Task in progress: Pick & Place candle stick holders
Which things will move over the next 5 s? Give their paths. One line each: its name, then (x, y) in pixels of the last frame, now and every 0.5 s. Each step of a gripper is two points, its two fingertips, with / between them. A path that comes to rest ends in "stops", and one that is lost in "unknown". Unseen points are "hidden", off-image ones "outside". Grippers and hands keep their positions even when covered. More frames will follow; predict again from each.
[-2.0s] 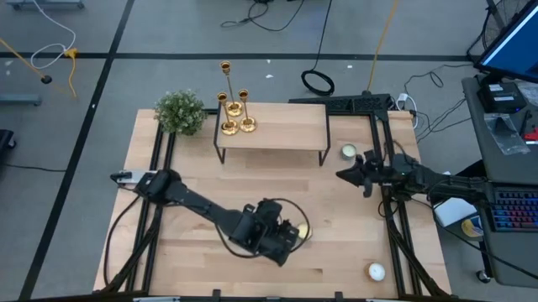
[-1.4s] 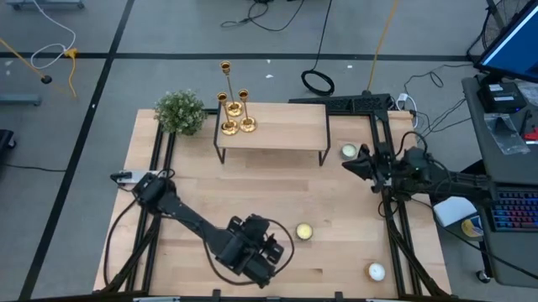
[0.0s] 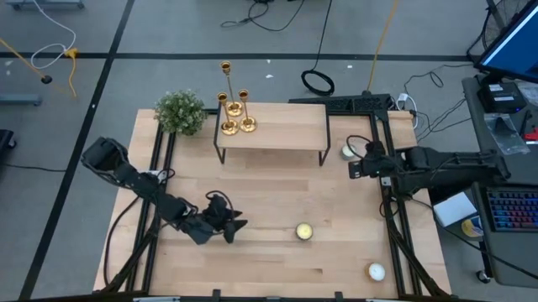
robot's left gripper: (243, 214)/(249, 223) (244, 214)/(249, 222) (244, 215)/(249, 224) (245, 220)/(249, 230) (253, 222)/(250, 237) (235, 209)/(228, 223) (231, 200)/(225, 213) (222, 185)/(216, 198) stops
robot's right gripper: (354, 167)/(354, 167) (345, 162)/(346, 162) (343, 157)/(345, 157) (338, 157)/(347, 154) (339, 152)/(347, 150) (336, 149)/(343, 145) (334, 149)/(346, 143) (333, 150)/(347, 142) (342, 155)/(359, 149) (343, 154)/(361, 154) (340, 144)/(358, 146)

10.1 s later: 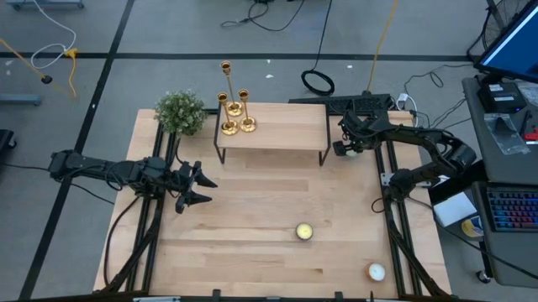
pale green candle in glass holder: (351, 151) (351, 150) (353, 150) (354, 150) (359, 149) (359, 139) (344, 121) (329, 102) (309, 96) (298, 103) (293, 108)
robot's right gripper: (341, 152)/(360, 149) (342, 151)/(360, 149) (344, 151)/(357, 149) (345, 151)/(359, 149) (351, 147)/(365, 147) (351, 135)/(363, 137) (348, 107)/(360, 109) (323, 99)/(334, 98) (301, 94)/(312, 90) (287, 105)/(299, 98) (281, 110)/(291, 102)

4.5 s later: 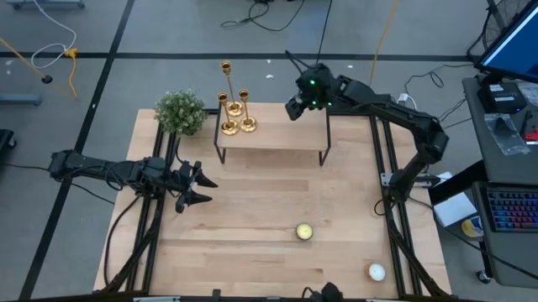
pale green candle in glass holder: (298, 103) (293, 108) (289, 112) (288, 116) stops
robot's right gripper: (287, 105)/(299, 98) (281, 110)/(291, 102) (282, 116)/(292, 107) (281, 118)/(290, 108) (280, 119)/(290, 109) (279, 120)/(291, 108) (277, 117)/(288, 105) (276, 109)/(286, 95) (303, 122)/(314, 106) (331, 145)/(344, 130) (343, 176)/(357, 163)

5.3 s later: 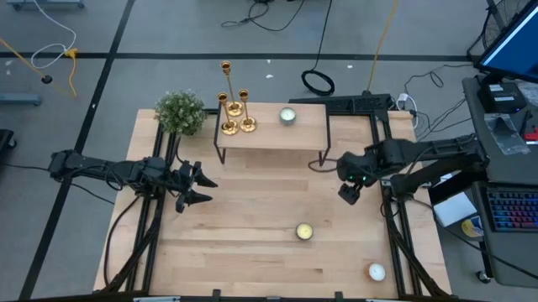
robot's right gripper: (346, 193)/(358, 179) (327, 222)/(332, 208) (318, 220)/(323, 207) (311, 225)/(314, 211) (305, 226)/(306, 210) (303, 230)/(300, 213) (306, 237)/(301, 217) (305, 236)/(302, 216) (305, 236)/(299, 216) stops

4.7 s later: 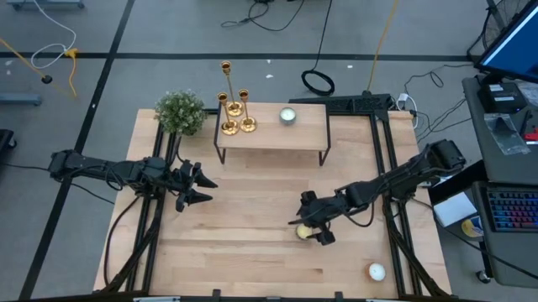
yellow candle in glass holder: (304, 232) (304, 232) (304, 232) (304, 230) (303, 228) (303, 227) (304, 226) (304, 223) (304, 208) (304, 157) (317, 113)
robot's right gripper: (305, 238)/(297, 216) (305, 241)/(297, 220) (305, 243)/(298, 222) (301, 239)/(296, 217) (301, 237)/(296, 216) (301, 237)/(296, 216) (300, 234)/(297, 219) (301, 234)/(298, 218) (299, 223)/(297, 206) (297, 164)/(302, 148) (309, 116)/(319, 103)

